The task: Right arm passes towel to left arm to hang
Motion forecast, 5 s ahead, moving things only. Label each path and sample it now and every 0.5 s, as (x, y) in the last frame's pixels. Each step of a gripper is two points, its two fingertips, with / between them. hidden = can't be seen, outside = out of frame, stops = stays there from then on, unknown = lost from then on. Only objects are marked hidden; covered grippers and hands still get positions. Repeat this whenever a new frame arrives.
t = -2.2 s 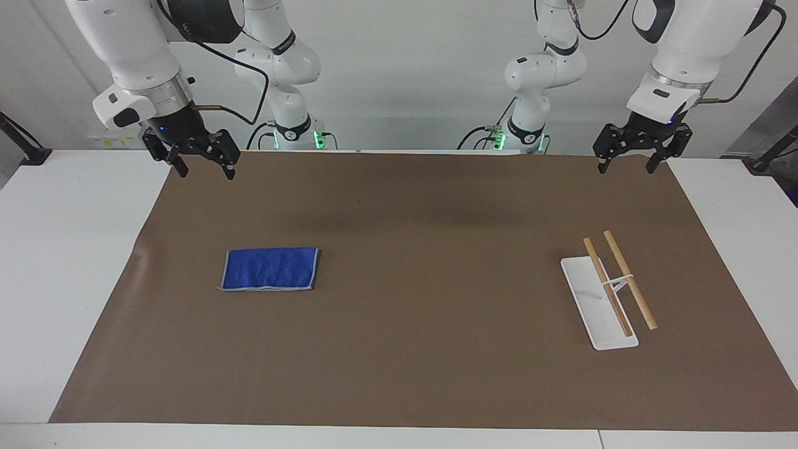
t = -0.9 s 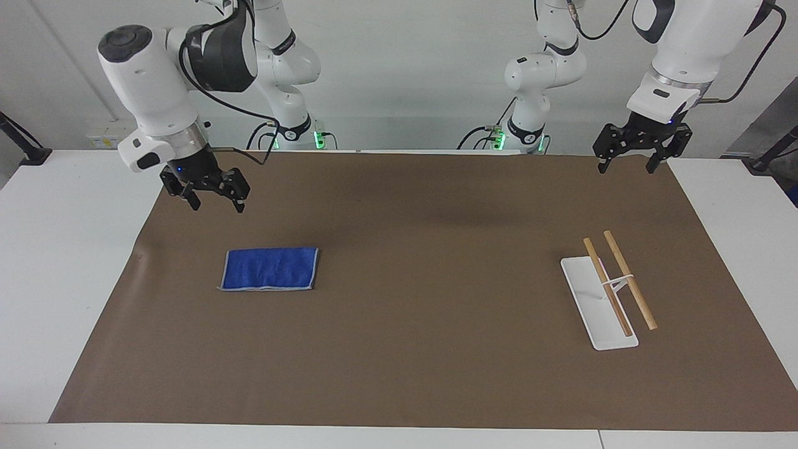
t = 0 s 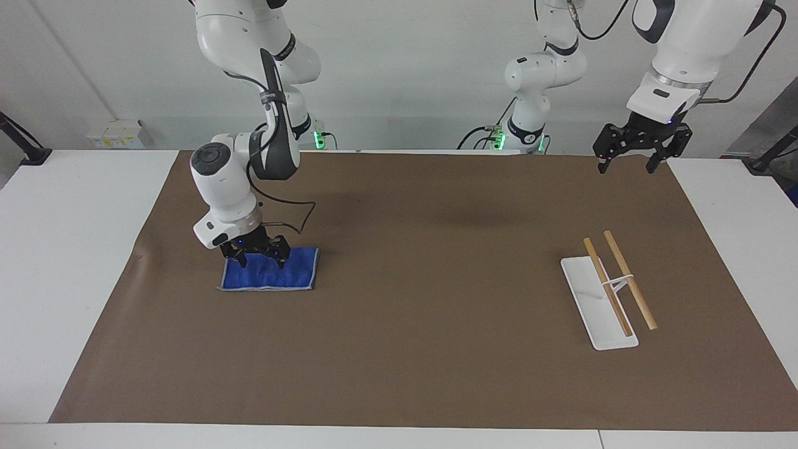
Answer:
blue towel: (269, 269) (269, 269) (268, 271) (273, 272) (303, 268) (371, 239) (421, 213) (451, 205) (461, 205) stops
robot's left gripper: (604, 170)/(648, 169) (604, 170)/(648, 169) (604, 170)/(648, 169) (604, 170)/(648, 169) (604, 170)/(648, 169) (604, 170)/(648, 169) (604, 170)/(648, 169) (603, 170)/(648, 170) (592, 169)/(634, 171) (571, 176)/(598, 175) (545, 195)/(555, 186)
robot's right gripper: (246, 265)/(281, 265) (252, 272)/(285, 273) (249, 276)/(281, 276) (265, 278)/(272, 278) (295, 268)/(298, 268) (367, 237)/(369, 237) (412, 214)/(414, 214) (445, 203)/(447, 202) (451, 207)/(452, 206) stops

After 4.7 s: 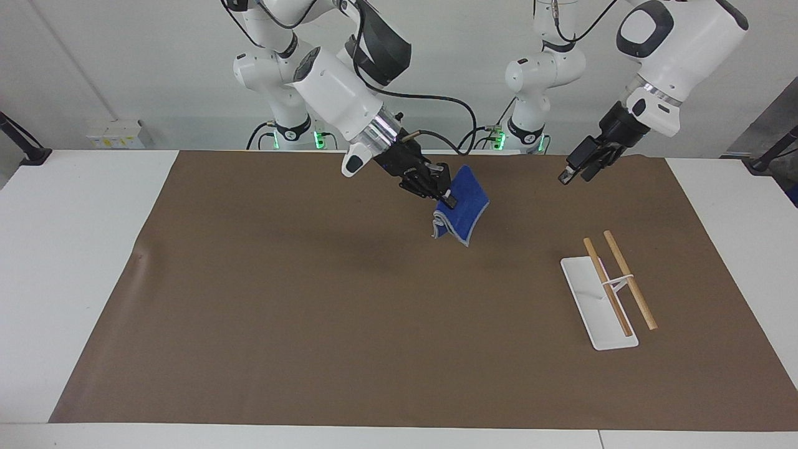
blue towel: (461, 205) (461, 205) (460, 205) (459, 206) (459, 207) (459, 207) (460, 210) (479, 237) (541, 257) (591, 268) (619, 273)
robot's left gripper: (563, 183)/(583, 179) (531, 202)/(534, 189) (496, 209)/(492, 195) (488, 208)/(480, 194) (482, 214)/(475, 203) (473, 214)/(472, 210) (474, 214)/(474, 213) (489, 229)/(489, 229) (555, 253)/(555, 253) (617, 263)/(617, 263) (667, 268)/(666, 268)
robot's right gripper: (451, 207)/(452, 206) (450, 207)/(452, 207) (450, 207)/(452, 207) (450, 208)/(452, 207) (450, 208)/(452, 208) (449, 209)/(451, 209) (443, 210)/(450, 209) (386, 212)/(410, 213) (331, 202)/(368, 206) (274, 193)/(314, 198) (256, 193)/(296, 198)

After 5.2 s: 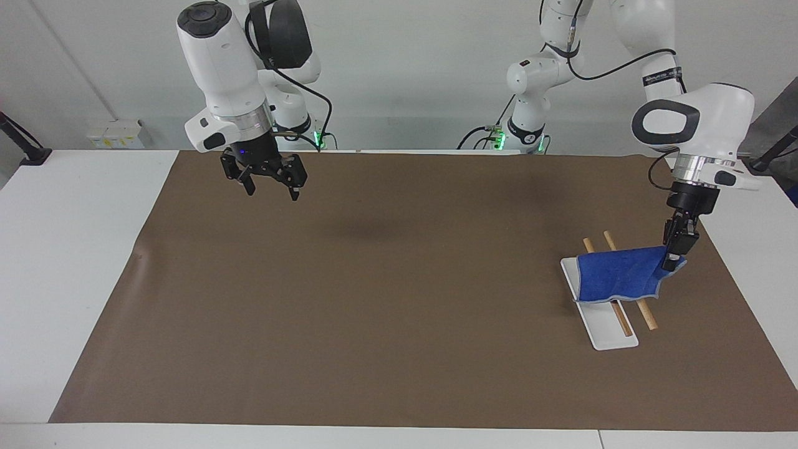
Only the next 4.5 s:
blue towel: (625, 274) (618, 276) (610, 277) stops
robot's left gripper: (669, 269)/(669, 269) (659, 268)/(659, 268) (644, 266)/(643, 266) (635, 265)/(635, 265) (640, 269)/(634, 256) (656, 264)/(650, 252) (668, 250)/(674, 238) (665, 223)/(682, 213) (614, 200)/(639, 195) (603, 187)/(631, 183)
robot's right gripper: (254, 193)/(294, 198) (250, 193)/(291, 198) (245, 194)/(285, 199) (233, 195)/(274, 200) (215, 195)/(256, 198) (196, 184)/(237, 188) (187, 182)/(228, 187) (189, 182)/(231, 186) (193, 182)/(235, 185) (197, 181)/(239, 184)

